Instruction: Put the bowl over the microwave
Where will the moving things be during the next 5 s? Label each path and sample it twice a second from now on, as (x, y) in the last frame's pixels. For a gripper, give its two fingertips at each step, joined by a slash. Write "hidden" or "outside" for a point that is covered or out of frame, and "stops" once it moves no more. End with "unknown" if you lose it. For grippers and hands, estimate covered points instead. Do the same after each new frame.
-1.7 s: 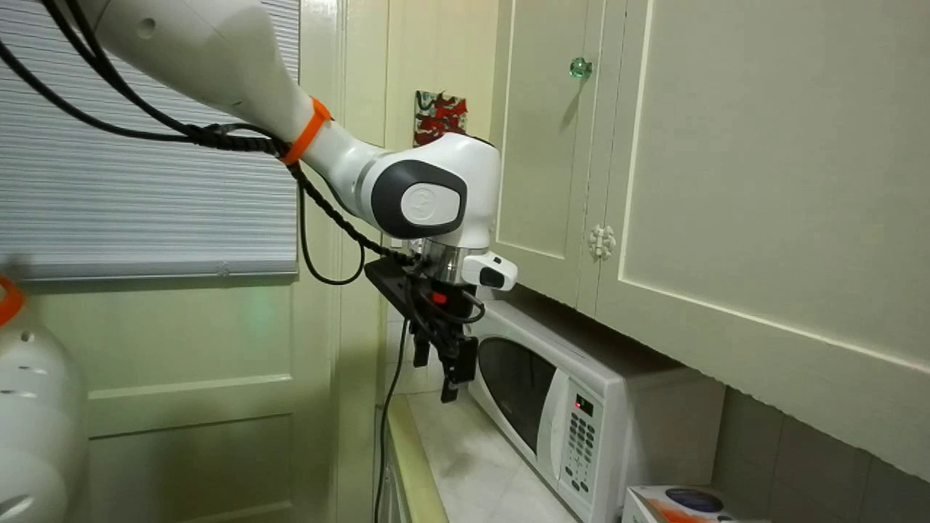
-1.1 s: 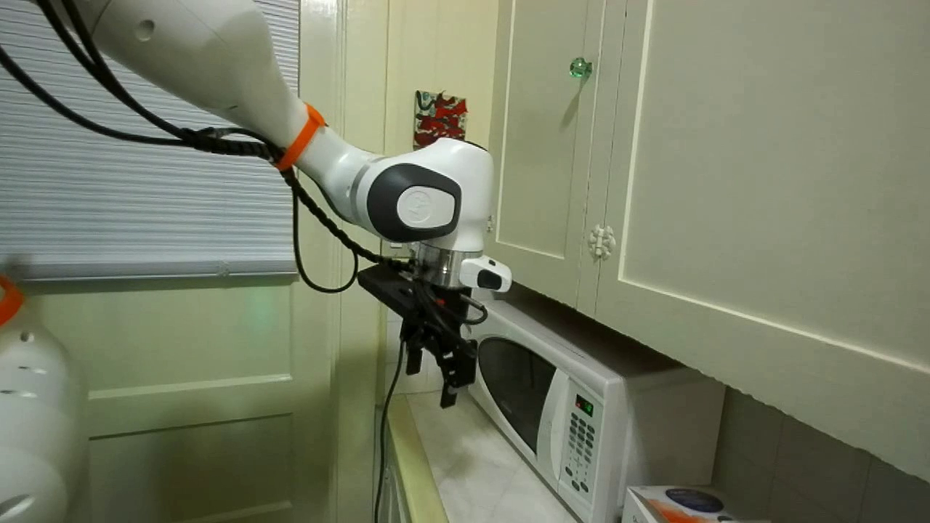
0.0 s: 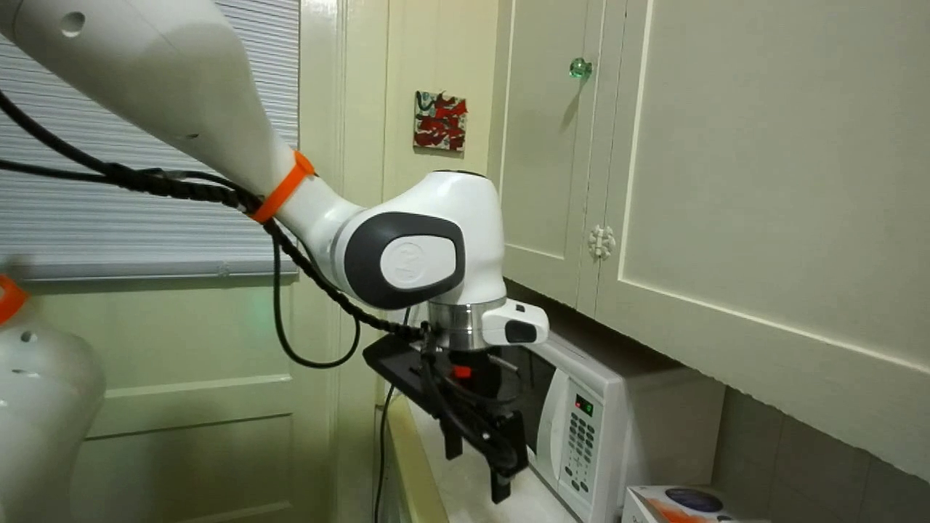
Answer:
gripper: (500, 492)/(455, 455) outside (460, 487)/(418, 461) (462, 490)/(419, 473) (482, 485)/(437, 476) outside outside outside outside outside outside

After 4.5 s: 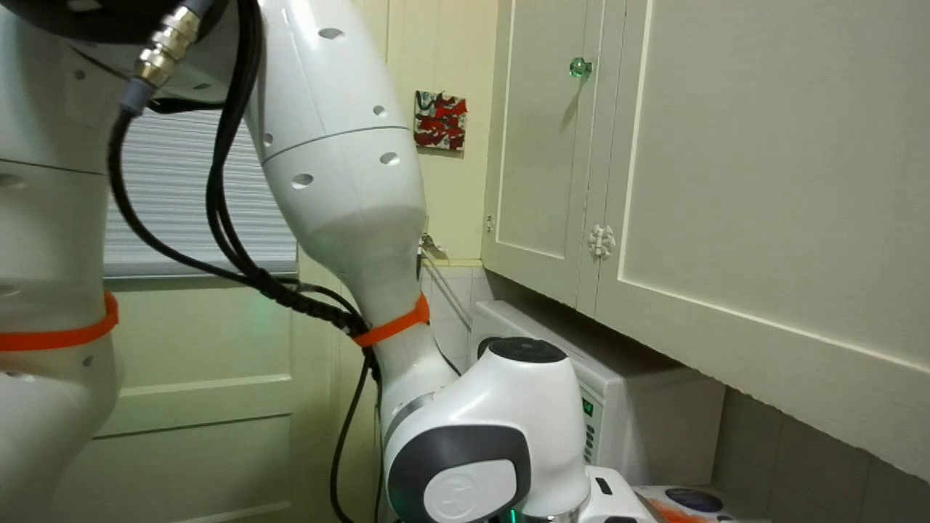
blue plastic bowl with green item: hidden hidden hidden hidden hidden (514, 397) (524, 367) (511, 351) (502, 336) (505, 331) (510, 328)
gripper: outside outside outside outside (542, 469)/(536, 468) (478, 406)/(472, 407) (489, 357)/(483, 358) (481, 348)/(475, 349) (469, 332)/(463, 333) (481, 331)/(476, 332) (486, 327)/(481, 328)

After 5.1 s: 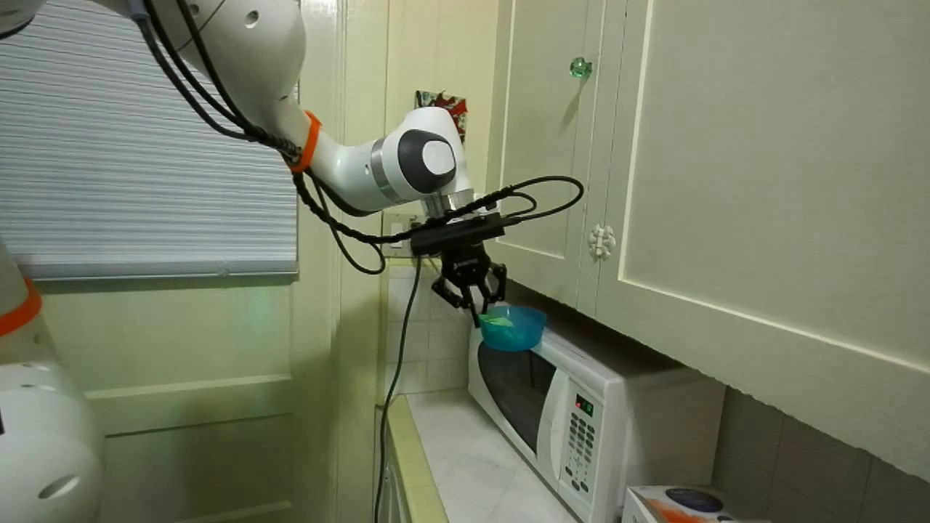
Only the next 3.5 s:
blue plastic bowl with green item: (511, 327) (521, 320) (531, 317) (538, 313) stops
gripper: (486, 325)/(481, 327) (497, 318)/(492, 319) (508, 314)/(503, 315) (516, 307)/(512, 308) (527, 302)/(504, 310) (521, 278)/(481, 294) (496, 269)/(452, 286) unknown

